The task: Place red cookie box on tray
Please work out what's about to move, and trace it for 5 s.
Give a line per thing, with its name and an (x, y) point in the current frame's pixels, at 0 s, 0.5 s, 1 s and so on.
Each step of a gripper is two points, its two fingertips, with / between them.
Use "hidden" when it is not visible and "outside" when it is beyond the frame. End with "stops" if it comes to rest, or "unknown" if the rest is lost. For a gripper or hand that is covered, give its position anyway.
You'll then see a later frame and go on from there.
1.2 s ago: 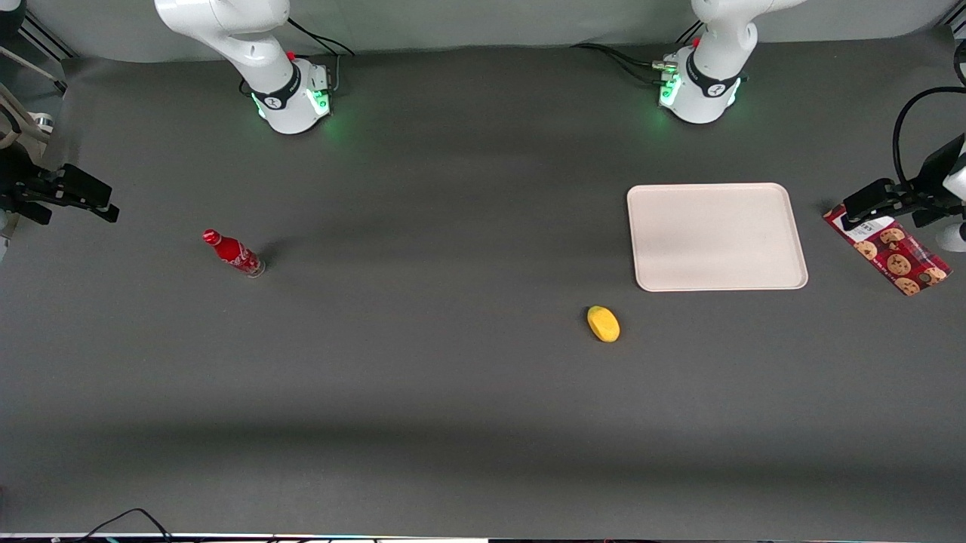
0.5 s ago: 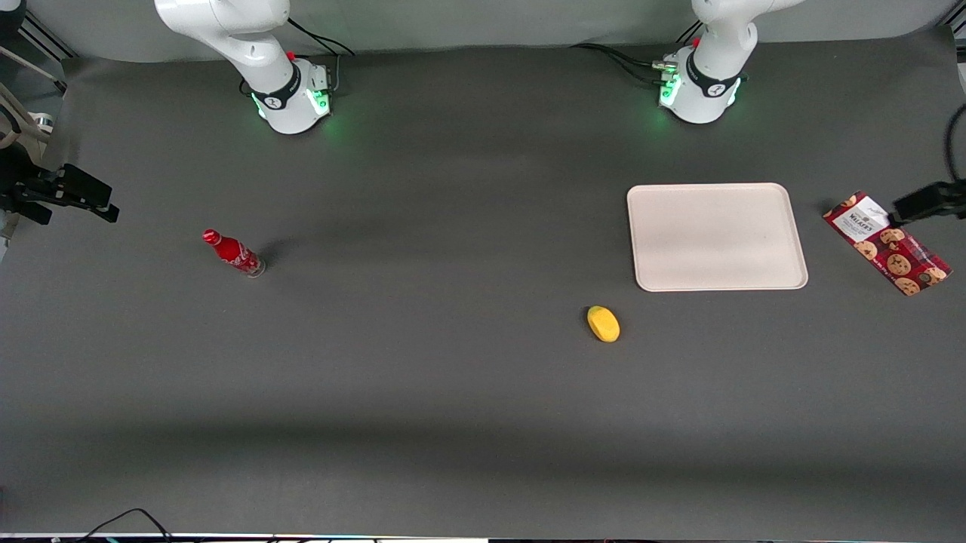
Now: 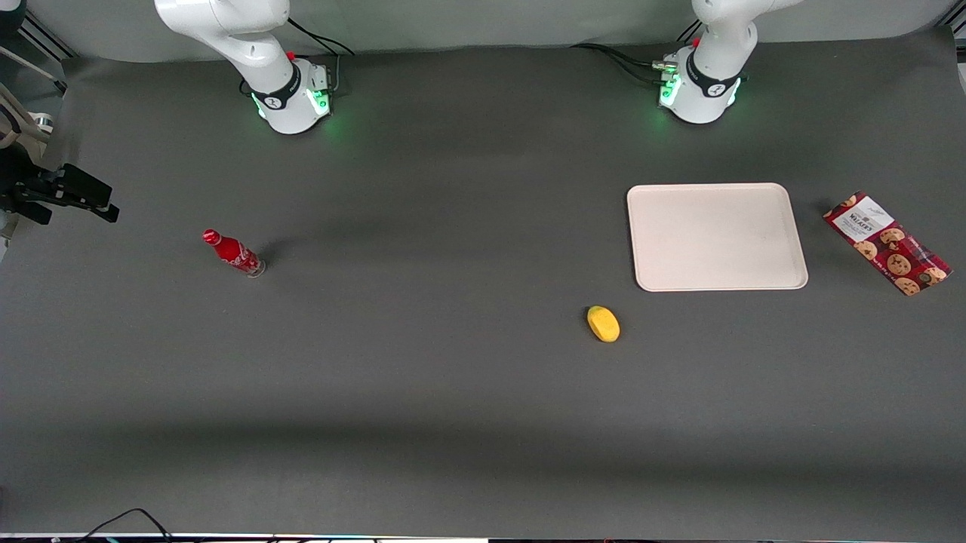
red cookie box: (886, 244) (886, 244) (886, 244) (886, 245) (886, 246) (908, 230) (898, 206) (830, 202) (790, 215) (782, 225) (782, 228)
right gripper: outside (943, 249)/(928, 243) (904, 256)/(893, 248) (890, 259)/(883, 251) (893, 253)/(890, 246) (919, 239)/(916, 232) (907, 212)/(902, 204) (832, 205)/(827, 197) (788, 218)/(782, 211) (779, 228)/(773, 219) (782, 234)/(776, 222)

